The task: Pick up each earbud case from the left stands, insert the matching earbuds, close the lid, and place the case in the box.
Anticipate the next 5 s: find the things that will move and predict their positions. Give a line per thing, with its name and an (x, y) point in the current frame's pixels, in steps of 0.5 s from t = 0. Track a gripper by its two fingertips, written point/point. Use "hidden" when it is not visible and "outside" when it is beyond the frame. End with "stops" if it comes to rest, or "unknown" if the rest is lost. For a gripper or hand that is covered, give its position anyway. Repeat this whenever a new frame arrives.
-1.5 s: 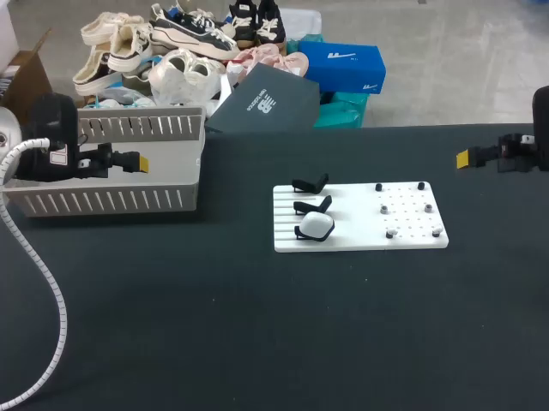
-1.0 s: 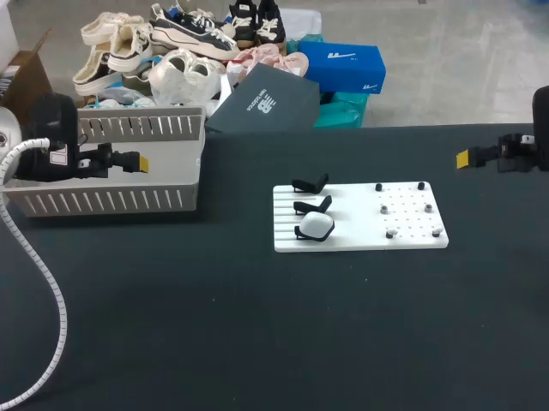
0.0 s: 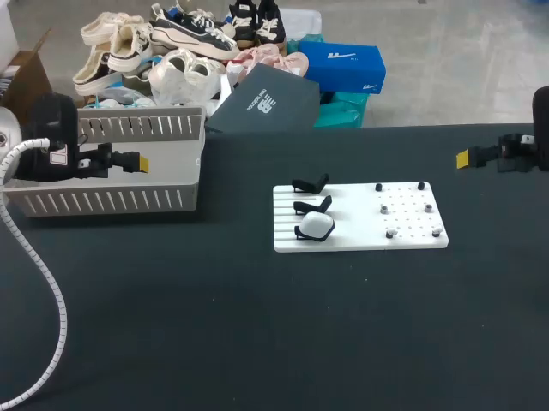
robot's left gripper: (107, 173)/(147, 167) (125, 163)/(161, 166) (169, 144)/(192, 168) (228, 150)/(234, 187) (257, 175)/(258, 203) (271, 193)/(275, 222) (283, 207)/(285, 229) (292, 207)/(296, 240) (299, 216)/(301, 235) (303, 219)/(305, 236) (308, 221)/(309, 237)

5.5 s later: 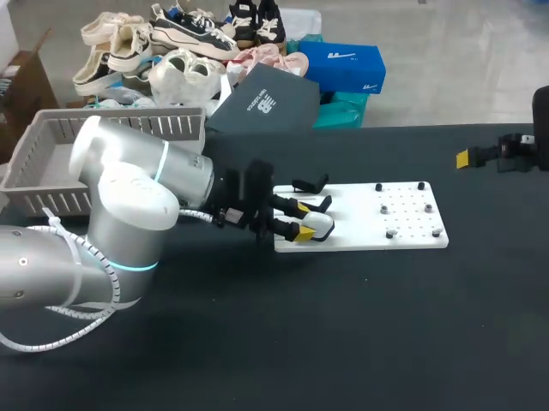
white earbud case: (316, 225) (317, 224) (316, 207) (325, 204) (336, 205) (338, 206) (339, 207) (354, 209) (358, 215) stops
robot's left gripper: (311, 218)/(313, 234) (314, 223)/(315, 233) (315, 209)/(315, 219) (324, 200)/(324, 211) (336, 204)/(337, 216) (337, 205)/(337, 217) (338, 206)/(339, 218) (356, 207)/(357, 219) (358, 214)/(359, 226) stops
robot's right gripper: (461, 163)/(498, 166) (461, 163)/(498, 166) (461, 163)/(498, 166) (461, 163)/(498, 166) (461, 163)/(498, 166) (461, 163)/(498, 166) (461, 163)/(498, 166) (461, 163)/(498, 166) (451, 185)/(486, 182) (432, 225)/(464, 210) (406, 241)/(438, 223)

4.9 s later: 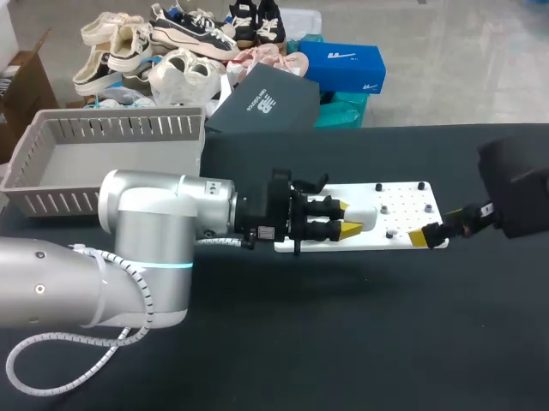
robot's right gripper: (414, 240)/(446, 222) (384, 241)/(418, 223) (370, 234)/(406, 218) (368, 226)/(405, 212) (367, 226)/(404, 211) (367, 223)/(405, 209) (367, 217)/(405, 203) (367, 200)/(405, 185) (416, 210)/(452, 190) (434, 226)/(470, 204) (425, 239)/(457, 219)

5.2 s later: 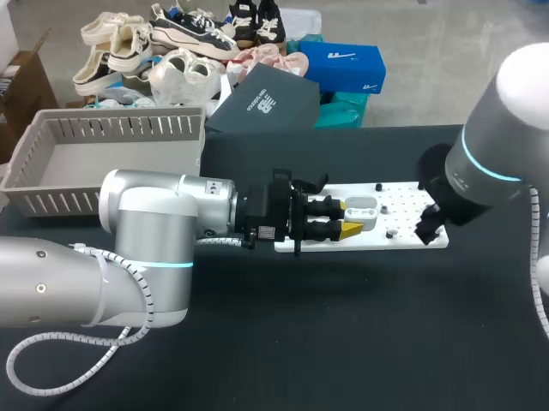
robot's right gripper: (427, 238)/(454, 221) (432, 237)/(453, 223) (433, 236)/(451, 224) (434, 233)/(445, 225) (438, 232)/(445, 227) (437, 224)/(444, 220) (430, 203)/(438, 198) (417, 205)/(425, 200) (390, 205)/(398, 199) (377, 208)/(385, 202) (394, 194)/(403, 190)

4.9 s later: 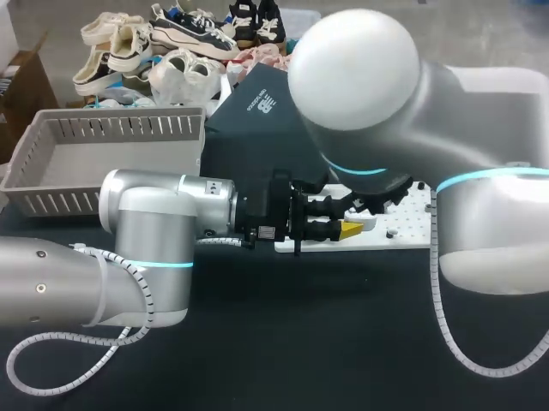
white earbud: hidden hidden hidden hidden (376, 198) (371, 201) (371, 202) (370, 204) (370, 207) stops
robot's right gripper: (385, 206)/(393, 201) (399, 189)/(408, 186) (394, 196)/(403, 193) (389, 197)/(399, 195) (374, 202)/(384, 199) (370, 202)/(380, 200) (372, 205)/(381, 203) (372, 205)/(381, 204) (371, 206)/(380, 204) stops

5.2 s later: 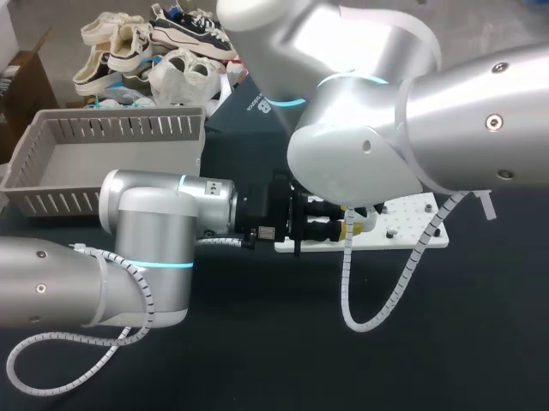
robot's right gripper: (371, 212)/(380, 210) (362, 213)/(387, 208) (367, 215)/(397, 209) (379, 219)/(412, 214) (375, 219)/(419, 213) (367, 213)/(413, 209) (359, 207)/(405, 203) (360, 206)/(408, 203) (368, 209)/(417, 206) (378, 199)/(432, 198) (396, 214)/(454, 212)

